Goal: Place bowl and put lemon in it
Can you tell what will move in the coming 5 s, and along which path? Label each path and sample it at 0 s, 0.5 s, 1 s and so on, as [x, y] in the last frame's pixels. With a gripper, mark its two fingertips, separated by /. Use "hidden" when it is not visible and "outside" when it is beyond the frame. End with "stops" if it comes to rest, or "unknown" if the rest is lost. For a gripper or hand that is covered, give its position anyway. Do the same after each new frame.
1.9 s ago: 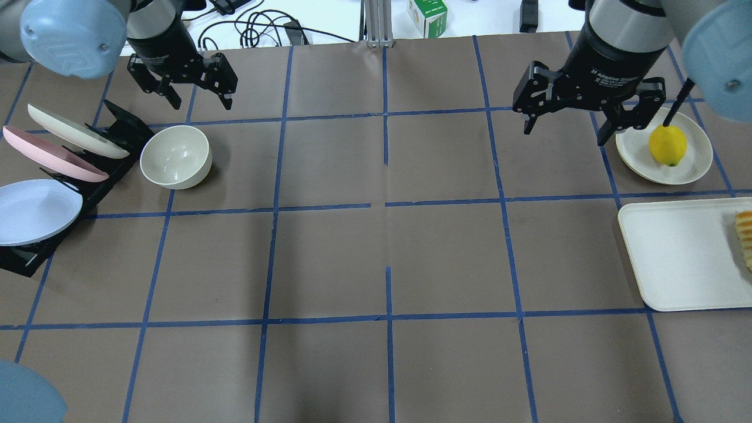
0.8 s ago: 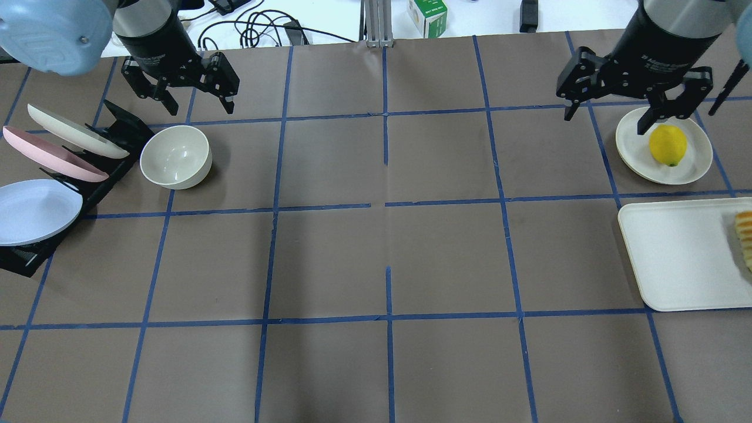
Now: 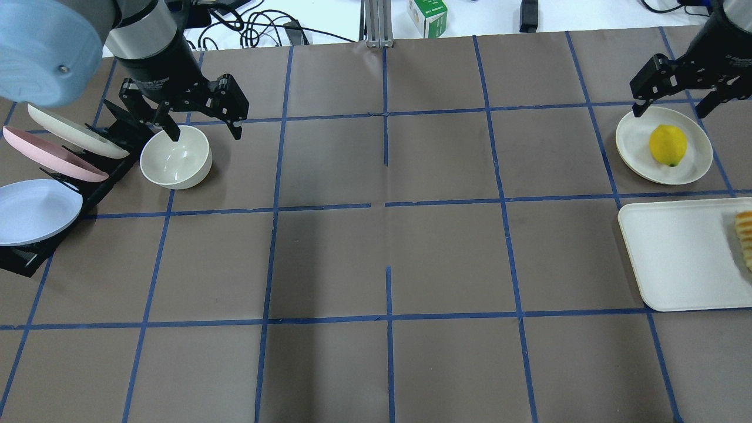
white bowl: [175, 157] [175, 157] [175, 157] [175, 157] [175, 157] [175, 157] [175, 157] [180, 157] [189, 152] [198, 146] [269, 141]
yellow lemon: [667, 145] [667, 145] [667, 145] [667, 145] [667, 145] [668, 145] [683, 134] [710, 118] [683, 110] [617, 108] [608, 113]
robot's left gripper: [181, 136]/[237, 134] [178, 141]/[235, 139] [174, 139]/[230, 137] [148, 128]/[197, 123] [137, 135]/[180, 130] [137, 146]/[176, 144] [139, 154]/[177, 151] [144, 158]/[179, 156] [162, 157]/[162, 157] [168, 151]/[168, 151] [243, 143]/[243, 143]
robot's right gripper: [640, 113]/[699, 114] [685, 118]/[737, 116] [688, 120]/[737, 118] [667, 129]/[710, 125] [654, 135]/[694, 133] [649, 142]/[687, 140] [664, 134]/[692, 133] [702, 112]/[736, 111] [654, 103]/[693, 104] [593, 104]/[632, 108] [586, 109]/[625, 113]

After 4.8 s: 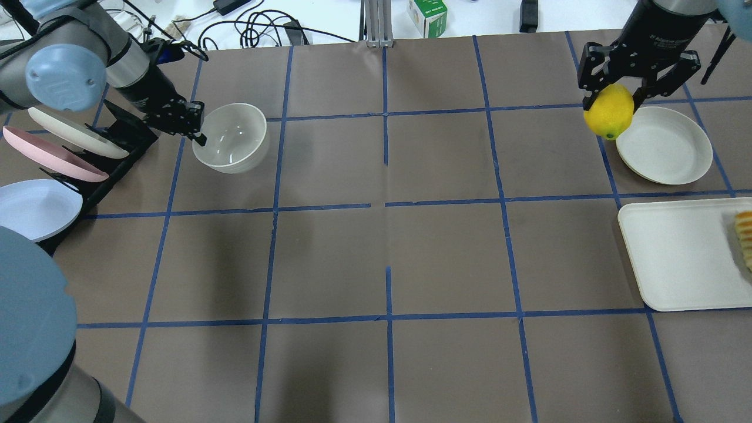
white bowl: [230, 137] [323, 149] [375, 171] [377, 180] stops
yellow lemon: [609, 112] [606, 117] [600, 126] [560, 132] [513, 137] [472, 140] [428, 141] [394, 162] [381, 178] [383, 188] [383, 190]
robot's left gripper: [203, 142]/[203, 142] [300, 151]/[300, 151] [343, 174]/[343, 174] [347, 188]/[347, 188] [346, 190]/[346, 190] [324, 180]/[347, 179] [282, 156]/[324, 156] [238, 146]/[284, 148] [210, 147]/[260, 149] [185, 138]/[240, 139] [185, 133]/[240, 134]
robot's right gripper: [588, 107]/[627, 111] [585, 112]/[624, 116] [581, 123]/[620, 128] [556, 129]/[594, 134] [495, 133]/[531, 138] [456, 136]/[490, 139] [413, 137]/[444, 141] [370, 159]/[398, 163] [369, 175]/[396, 178] [372, 185]/[399, 188] [366, 184]/[406, 188]

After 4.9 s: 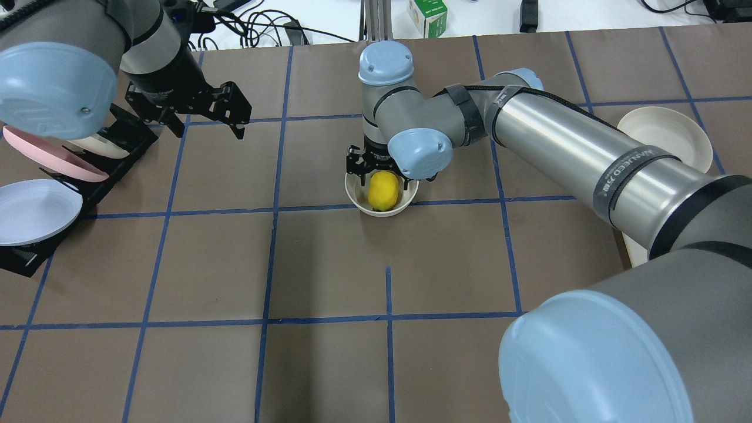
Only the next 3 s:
robot's right gripper: [367, 184]/[405, 188] [369, 169]/[412, 174] [430, 130]/[481, 140] [520, 128]/[584, 133] [535, 139]/[600, 142] [530, 141]/[596, 144] [519, 144]/[583, 147]

